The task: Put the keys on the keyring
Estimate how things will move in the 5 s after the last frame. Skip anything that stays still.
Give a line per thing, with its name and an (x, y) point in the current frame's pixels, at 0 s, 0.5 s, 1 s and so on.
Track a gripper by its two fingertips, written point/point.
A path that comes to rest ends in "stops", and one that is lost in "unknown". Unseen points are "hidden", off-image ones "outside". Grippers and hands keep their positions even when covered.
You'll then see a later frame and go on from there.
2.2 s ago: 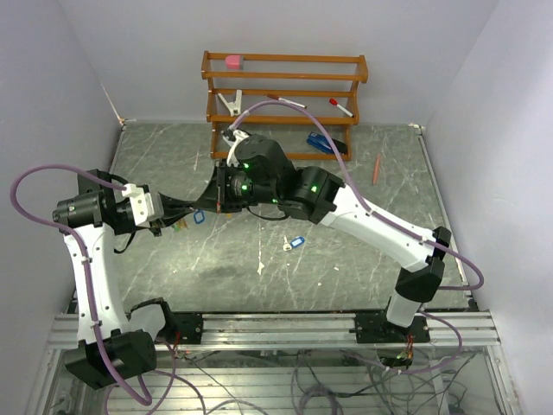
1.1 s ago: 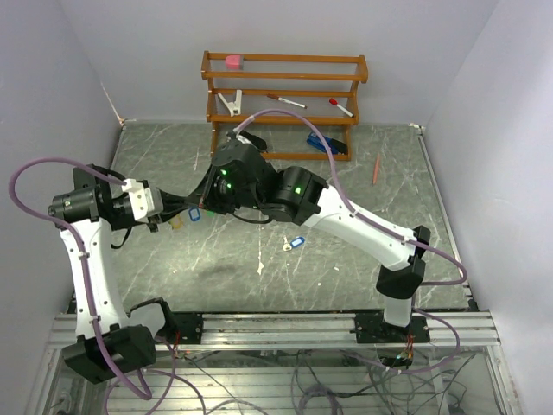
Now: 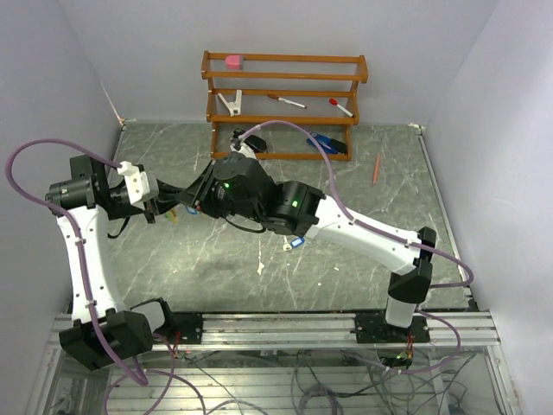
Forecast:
large metal keyring with keys: (192, 200) (194, 202) (197, 203) (199, 204) (203, 207) (207, 209) (211, 212) (213, 212) (211, 158) (253, 133) (224, 121)
key with blue tag: (191, 207) (193, 210) (196, 209) (198, 210) (200, 211) (202, 212) (211, 234) (229, 283) stops
robot's left gripper: (193, 193)/(193, 194) (197, 198)/(197, 198) (199, 200)/(199, 200) (201, 199)/(201, 200) (203, 199)/(203, 199) (206, 203)/(206, 204) (209, 206)/(209, 207) (211, 208)/(211, 208) (208, 153)/(208, 153) (249, 115)/(249, 115) (211, 108)/(212, 108)
robot's right gripper: (177, 198)/(183, 201) (179, 198)/(185, 201) (180, 196)/(187, 201) (184, 196)/(192, 201) (188, 199)/(197, 204) (190, 196)/(199, 200) (186, 193)/(194, 198) (213, 196)/(222, 199) (263, 184)/(298, 179) (245, 198)/(278, 181) (250, 214)/(283, 196)

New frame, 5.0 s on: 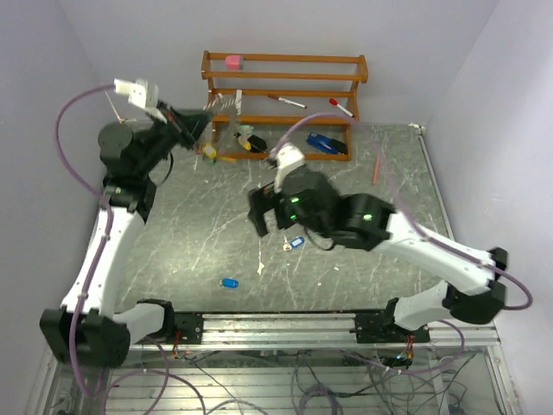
large metal keyring with keys: (223, 121) (181, 188) (172, 181) (176, 180) (181, 179) (192, 177) (204, 176) (224, 189) (226, 198) stops
key with blue tag: (229, 283) (229, 283) (229, 283) hidden (232, 279) (238, 267) (244, 255) (253, 226) (232, 211) (221, 206) (224, 208)
robot's left gripper: (211, 110)/(211, 110) (178, 183)/(178, 183) (170, 179)/(170, 179) (171, 177)/(171, 177) (169, 176)/(170, 176) (169, 176)/(170, 176) (184, 171)/(184, 171) (217, 184)/(217, 184) (217, 193)/(217, 193) (219, 197)/(219, 198) (219, 197)/(219, 197)
robot's right gripper: (249, 215)/(282, 197) (239, 263)/(257, 251) (220, 278)/(233, 275) (219, 290)/(229, 289) (218, 281)/(226, 281) (221, 284)/(223, 283) (238, 263)/(238, 263) (255, 223)/(256, 223) (233, 202)/(234, 202) (221, 199)/(222, 199) (226, 203)/(227, 202)

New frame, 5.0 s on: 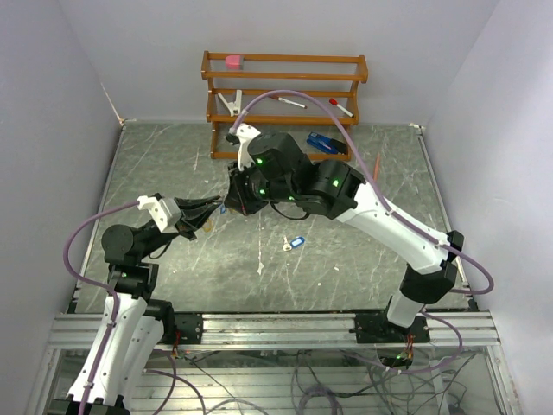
key with blue tag: (224, 207) (224, 209) (222, 210) (219, 211) (219, 211) (215, 212) (212, 215) (211, 214) (220, 211) stops
robot's right gripper: (226, 203)/(227, 202) (226, 204)/(227, 203) (225, 205)/(225, 205) (222, 206)/(223, 205) (219, 209)/(220, 208) (211, 208)/(212, 208) (206, 208)/(210, 206) (214, 200)/(220, 198) (232, 190)/(242, 185) (237, 202)/(241, 197) (237, 198)/(241, 191)

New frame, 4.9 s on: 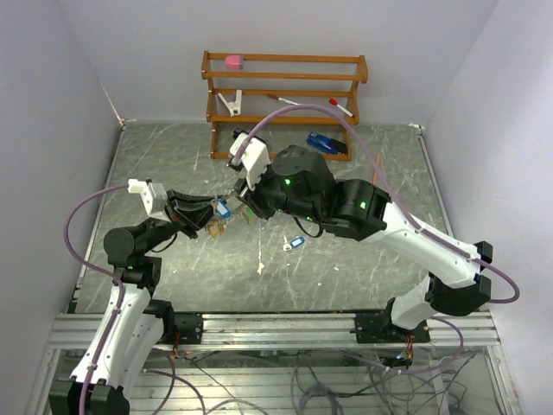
large metal keyring with keys: (231, 206) (233, 210) (233, 212) (233, 214) (232, 215) (232, 216) (232, 219) (242, 220) (248, 223) (252, 225) (250, 227)
key with blue tag: (222, 209) (223, 211) (223, 214) (216, 218) (214, 220) (215, 219) (224, 214) (240, 202) (241, 208) stops
robot's left gripper: (223, 197)/(223, 197) (224, 200)/(225, 201) (226, 201)/(226, 201) (228, 204)/(228, 204) (229, 206)/(229, 206) (228, 206)/(229, 206) (228, 206)/(228, 207) (220, 190)/(226, 204) (229, 185)/(235, 200) (236, 190)/(239, 202) (239, 203)/(239, 204)
robot's right gripper: (237, 195)/(242, 188) (238, 205)/(241, 196) (231, 205)/(234, 193) (225, 207)/(227, 194) (221, 211)/(221, 203) (222, 209)/(223, 205) (224, 206)/(224, 205) (252, 193)/(252, 192) (252, 202)/(252, 201) (244, 209)/(244, 208) (243, 210)/(244, 209)

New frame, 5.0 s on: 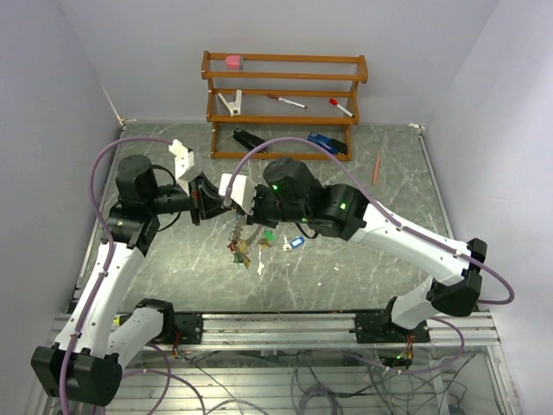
large metal keyring with keys: (250, 227) (245, 223) (246, 220) (251, 218) (255, 208) (255, 206) (256, 211) (260, 202) (257, 205) stops
key with blue tag: (239, 212) (242, 210) (242, 209) (244, 206) (246, 198) hidden (255, 184) (257, 197) (255, 199) (251, 198) (249, 201)
robot's left gripper: (239, 204)/(239, 204) (239, 201)/(239, 201) (240, 196)/(240, 196) (243, 197)/(243, 197) (245, 188)/(245, 188) (246, 185)/(246, 185) (246, 183)/(247, 192) (241, 180)/(243, 196) (243, 174)/(244, 191) (245, 172)/(245, 191) (244, 179)/(243, 200)
robot's right gripper: (243, 210)/(244, 209) (245, 205)/(245, 204) (244, 199)/(245, 198) (247, 199)/(247, 198) (247, 190)/(248, 189) (246, 187)/(247, 186) (243, 188)/(244, 187) (249, 183)/(249, 182) (248, 183)/(248, 182) (244, 183)/(245, 182) (243, 186)/(244, 185)

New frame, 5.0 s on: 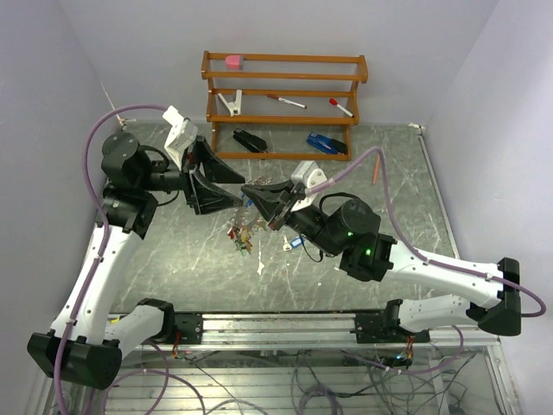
large metal keyring with keys: (255, 206) (246, 207) (252, 210) (248, 207) (237, 201) (229, 200) (226, 201) (225, 201) (225, 201) (246, 202) (271, 204)
robot's left gripper: (244, 179)/(243, 200) (245, 183)/(244, 202) (245, 192)/(245, 192) (243, 193)/(243, 193) (236, 189)/(236, 189) (227, 188)/(227, 188) (228, 189)/(228, 189) (228, 192)/(228, 192) (227, 191)/(227, 191) (226, 175)/(233, 193) (241, 145)/(251, 161)
robot's right gripper: (243, 186)/(244, 185) (241, 186)/(242, 185) (243, 186)/(243, 185) (245, 188)/(246, 187) (257, 171)/(264, 165) (233, 186)/(238, 181) (228, 193)/(235, 185) (229, 186)/(234, 182) (229, 186)/(229, 185) (248, 192)/(249, 192) (250, 196)/(251, 195)

